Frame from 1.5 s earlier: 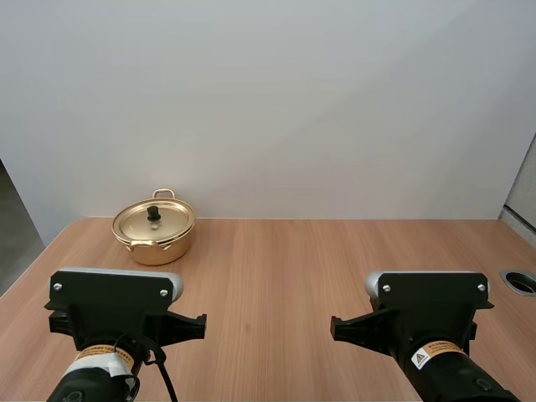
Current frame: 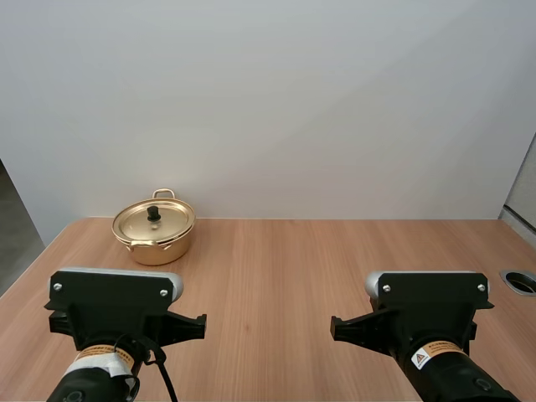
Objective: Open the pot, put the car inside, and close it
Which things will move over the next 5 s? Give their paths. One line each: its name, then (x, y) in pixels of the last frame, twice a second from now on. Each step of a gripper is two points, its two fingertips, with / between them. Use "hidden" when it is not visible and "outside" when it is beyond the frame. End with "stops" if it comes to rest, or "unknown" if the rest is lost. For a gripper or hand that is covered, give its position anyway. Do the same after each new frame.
gold pot lid with black knob: (153, 220) (153, 220) (153, 220) (153, 220) (153, 220) (153, 220) (153, 220) (153, 220) (152, 221) (150, 224) (142, 171)
robot's left gripper: (154, 287)/(154, 287) (154, 285)/(154, 285) (147, 272)/(147, 272) (132, 154)/(132, 154) (118, 108)/(118, 108) (96, 130)/(148, 145) (138, 195)/(177, 205) (148, 196)/(182, 208) (139, 206)/(172, 216) (152, 218)/(167, 222) (143, 155)/(158, 158)
robot's right gripper: (379, 298)/(379, 298) (378, 298)/(378, 298) (391, 275)/(391, 275) (406, 178)/(406, 178) (406, 118)/(406, 118) (359, 244)/(401, 236) (364, 270)/(408, 260) (370, 280)/(415, 269) (372, 282)/(417, 271) (373, 279)/(418, 268) (377, 275)/(424, 267)

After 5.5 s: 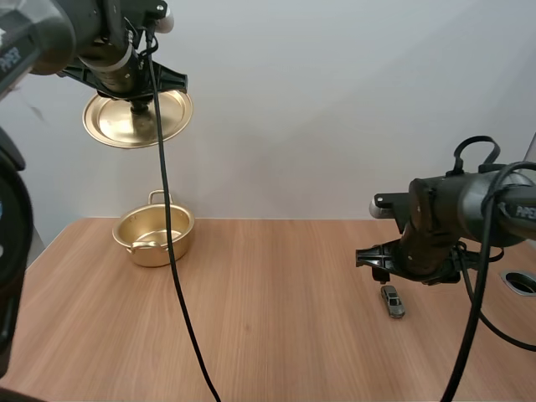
gold pot lid with black knob: (137, 115) (131, 118) (121, 116) (96, 90) (66, 69) (26, 58) (12, 57) (9, 57) (9, 58) (24, 81) (43, 110)
small gray toy car: (393, 301) (393, 301) (393, 297) (392, 276) (359, 243) (275, 192) (207, 195) hidden hidden hidden hidden
robot's left gripper: (133, 94)/(151, 96) (124, 92)/(144, 95) (121, 93)/(141, 98) (103, 64)/(126, 70) (36, 7)/(71, 17) outside outside outside outside outside outside
robot's right gripper: (386, 277)/(432, 279) (381, 289)/(425, 290) (377, 303)/(418, 300) (388, 309)/(406, 307) (373, 219)/(391, 216) (268, 183)/(283, 177) (196, 195)/(209, 187) (147, 221)/(159, 210) (145, 228)/(156, 217) (135, 223)/(159, 201) (159, 196)/(164, 190)

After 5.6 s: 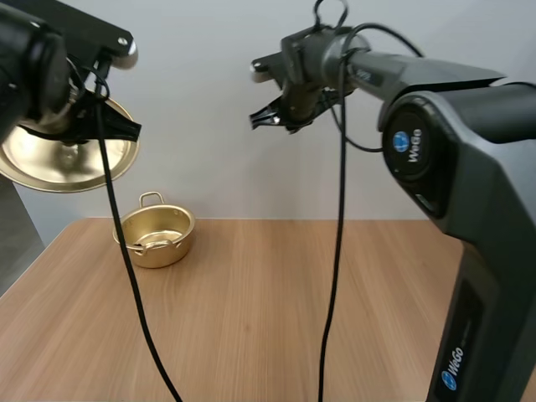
gold pot lid with black knob: (65, 144) (97, 169) (129, 194) (156, 216) (159, 224) stops
robot's left gripper: (56, 110)/(81, 119) (134, 165)/(151, 167) (151, 183)/(165, 185) (156, 206)/(170, 208) (160, 218)/(174, 219) (154, 214)/(174, 217) (134, 158)/(167, 168) (123, 121)/(123, 121) (112, 91)/(112, 91) (148, 111)/(148, 111) (146, 239)/(146, 239)
robot's right gripper: (291, 130)/(291, 130) (410, 26)/(410, 26) outside outside outside outside outside (455, 31)/(455, 31) (400, 114)/(400, 114) (372, 171)/(372, 171) (376, 251)/(376, 251)

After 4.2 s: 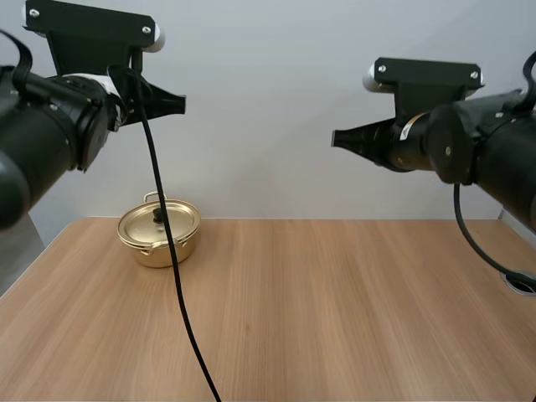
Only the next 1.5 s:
robot's left gripper: (133, 87)/(133, 87) (145, 173)/(145, 173) (148, 277)/(148, 277) (155, 285)/(155, 285)
robot's right gripper: (381, 146)/(381, 146) (379, 203)/(379, 203) (382, 272)/(382, 272) (395, 299)/(395, 299)

